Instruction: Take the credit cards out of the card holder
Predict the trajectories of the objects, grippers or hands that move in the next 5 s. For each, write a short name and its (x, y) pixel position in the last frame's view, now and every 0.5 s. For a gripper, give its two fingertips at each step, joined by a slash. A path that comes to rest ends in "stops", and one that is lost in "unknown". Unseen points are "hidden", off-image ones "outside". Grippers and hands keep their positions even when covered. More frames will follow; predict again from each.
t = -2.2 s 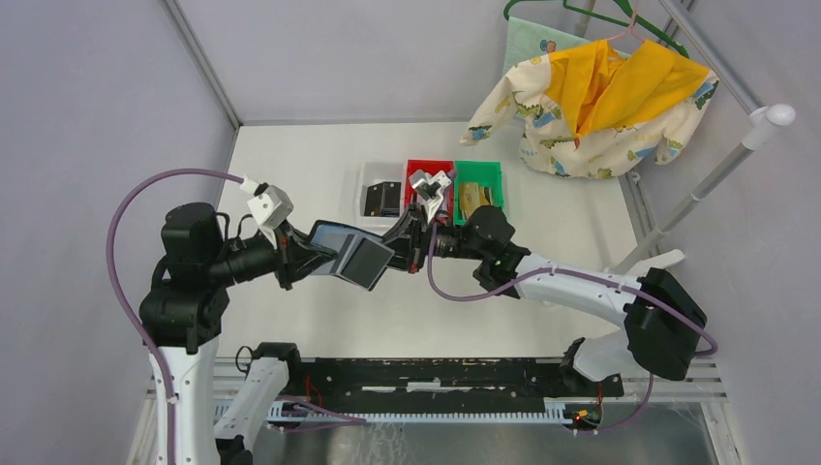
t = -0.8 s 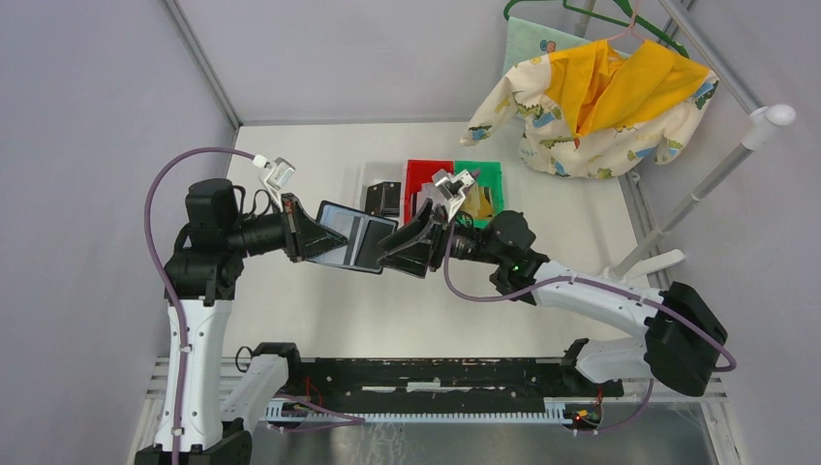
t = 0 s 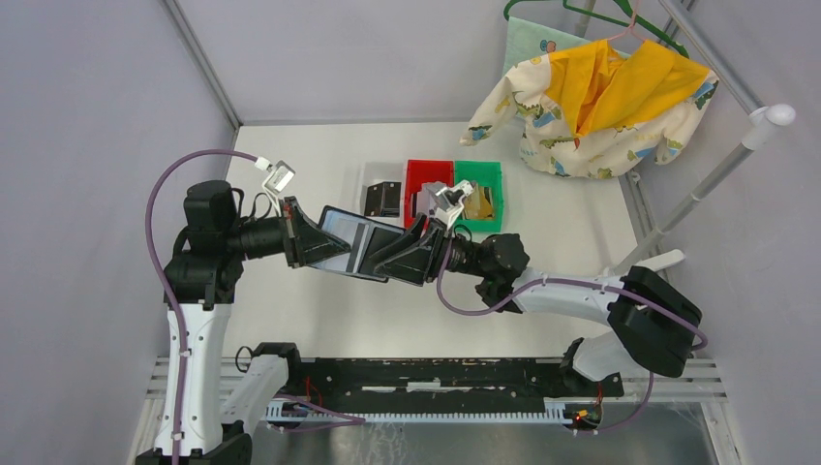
robot's right gripper: (373, 268)/(368, 259) (364, 268)/(360, 261) (352, 262)/(350, 258) (348, 256)/(348, 256) (357, 261)/(357, 261) (361, 263)/(361, 263) (365, 268)/(365, 268) (365, 267)/(361, 264) (359, 262)/(358, 261) (365, 263)/(365, 263) (365, 254)/(362, 252)

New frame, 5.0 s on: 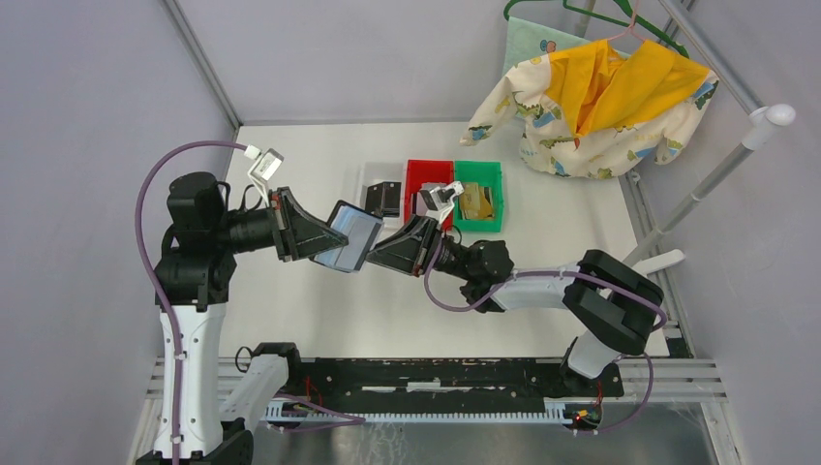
black card holder with clear sleeves: (346, 236) (357, 240) (360, 244) (358, 240) (350, 234) (347, 237) (349, 243) (352, 248) (353, 258) (351, 274) (353, 266)
silver card with dark stripe: (358, 241) (362, 245) (367, 248) (372, 248) (401, 234) (413, 183) (421, 189) (424, 202) (423, 204) hidden hidden
robot's left gripper: (348, 239)/(348, 240) (348, 239)/(348, 240) (349, 240)/(349, 240) (348, 238)/(348, 238) (343, 233)/(344, 233) (336, 236)/(337, 237) (337, 241)/(337, 242) (339, 246)/(339, 247) (341, 257)/(342, 258) (343, 271)/(344, 272) (342, 269)/(345, 276)
robot's right gripper: (366, 253)/(362, 251) (369, 246)/(369, 246) (374, 249)/(374, 249) (380, 251)/(380, 251) (411, 238)/(411, 238) (423, 184)/(423, 184) (430, 199)/(430, 199) (435, 193)/(450, 188) (397, 218)/(400, 174) (362, 278)/(353, 238) (350, 273)/(350, 273)

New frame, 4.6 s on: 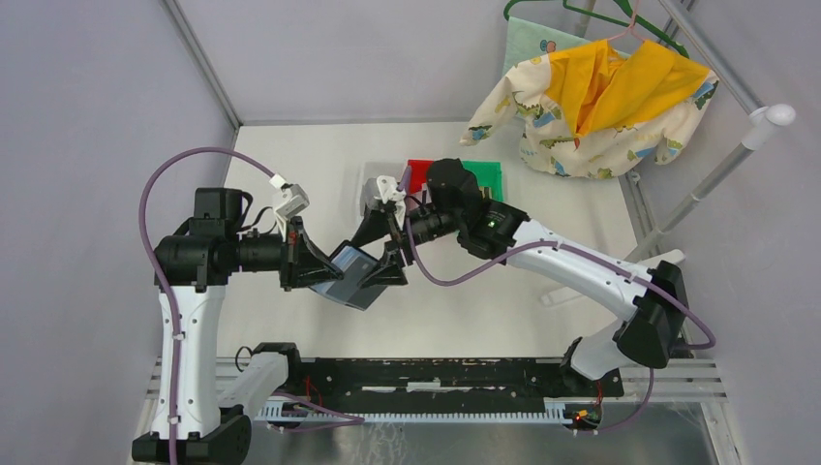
black card holder with clear sleeves: (350, 275) (354, 262) (356, 250) (353, 243) (367, 245) (361, 252) (354, 259) (355, 258) (350, 257) (356, 258) (366, 260)
black card: hidden hidden (364, 273) (354, 272) (359, 274) (354, 275) (348, 276) (346, 279) (342, 275) (342, 270) (348, 269)
robot's left gripper: (343, 272)/(344, 273) (340, 254)/(348, 277) (340, 235)/(352, 264) (344, 245)/(350, 272) (345, 255)/(347, 268) (346, 264)/(346, 264) (344, 266)/(344, 266) (343, 268)/(343, 268) (341, 269)/(341, 269) (338, 254)/(345, 280) (343, 264)/(344, 276)
robot's right gripper: (359, 282)/(350, 247) (348, 269)/(347, 269) (362, 242)/(362, 242) (358, 236)/(358, 236) (377, 236)/(377, 236) (376, 242)/(374, 227) (357, 248)/(357, 226) (357, 245)/(355, 222) (358, 255)/(358, 251) (358, 247)/(358, 244) (376, 257)/(376, 255)

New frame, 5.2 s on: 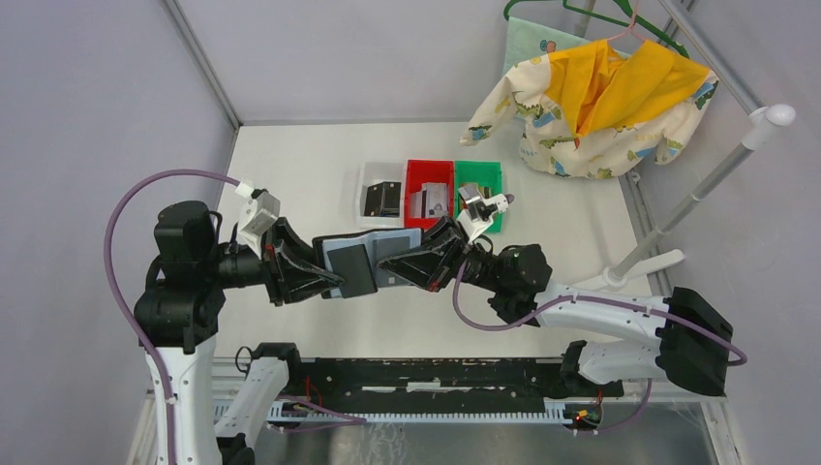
black card holder with clear sleeves: (368, 262) (367, 263) (367, 262) (356, 249) (351, 244) (354, 250) (355, 252) (355, 254) stops
black card: (351, 270) (350, 271) (351, 268) (350, 253) (351, 248) (353, 255) (353, 258) (353, 259) (359, 260) (363, 261) (367, 262)
robot's left gripper: (344, 268)/(345, 278) (345, 266)/(346, 280) (348, 277)/(348, 277) (348, 263)/(348, 263) (348, 258)/(348, 258) (349, 266)/(349, 266) stops
robot's right gripper: (377, 258)/(376, 257) (375, 260)/(374, 259) (371, 260)/(371, 258) (401, 241)/(403, 227) (385, 239)/(386, 226) (377, 269)/(374, 257) (371, 277)/(368, 267) (358, 277)/(357, 274) (361, 275)/(361, 275) (367, 274)/(367, 274) (371, 277)/(370, 274)

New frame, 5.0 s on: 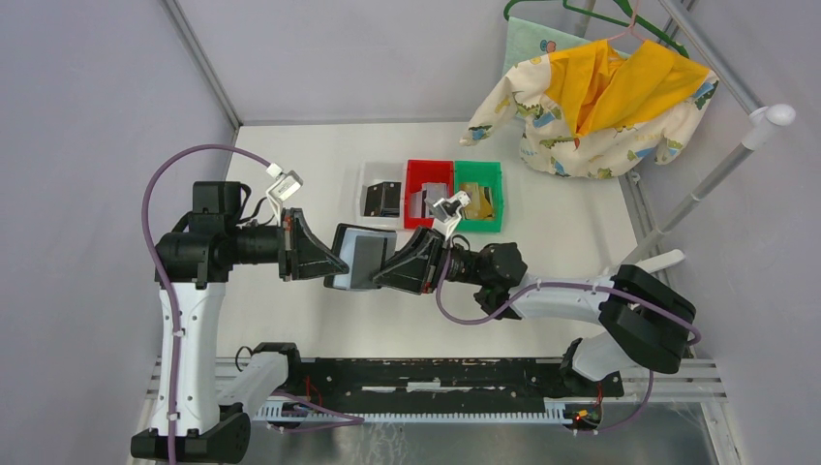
black card holder with clear sleeves: (361, 257) (362, 259) (366, 259) (354, 252) (346, 251) (346, 254) (348, 257) (350, 264) (350, 270) (359, 279) (403, 298)
black card: (367, 262) (371, 263) (380, 263) (401, 222) (402, 199) (387, 197) stops
robot's left gripper: (349, 267)/(349, 267) (348, 268)/(348, 268) (347, 267)/(347, 267) (344, 262)/(344, 262) (340, 260)/(340, 260) (341, 263)/(341, 263) (342, 267)/(342, 267) (344, 275)/(344, 275) (345, 280)/(345, 280) (340, 264)/(348, 290) (312, 240)/(337, 263)
robot's right gripper: (372, 277)/(370, 274) (375, 275)/(373, 273) (385, 273)/(385, 273) (411, 239)/(411, 239) (394, 191)/(394, 191) (378, 190)/(380, 190) (378, 191)/(400, 186) (392, 234)/(377, 201) (358, 264)/(342, 227) (358, 258)/(358, 258) (408, 293)/(408, 293)

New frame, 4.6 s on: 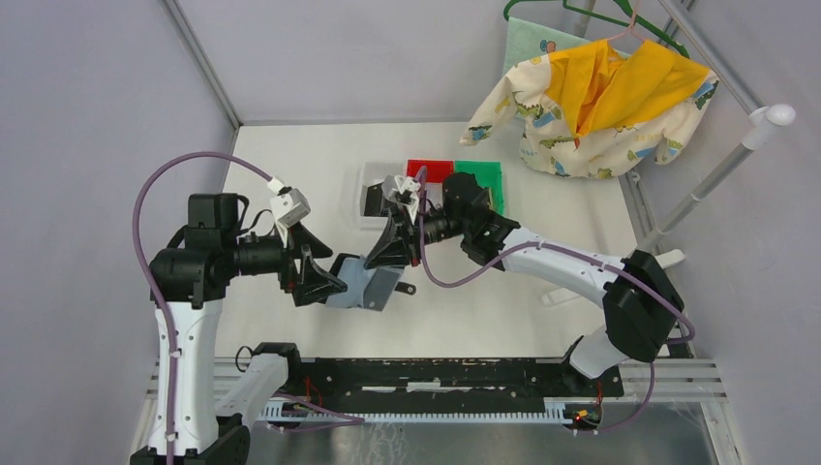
black card holder with clear sleeves: (363, 283) (418, 304) stops
robot's left gripper: (334, 253)/(347, 284) (309, 239)/(336, 260) (294, 229)/(323, 242) (279, 227)/(308, 227) (277, 228)/(306, 224) (293, 218)/(326, 218) (283, 221)/(315, 217) stops
robot's right gripper: (366, 263)/(366, 263) (414, 291)/(421, 282) (455, 224)/(487, 212) (568, 247)/(603, 262) (582, 239)/(617, 255) (564, 223)/(603, 229) stops

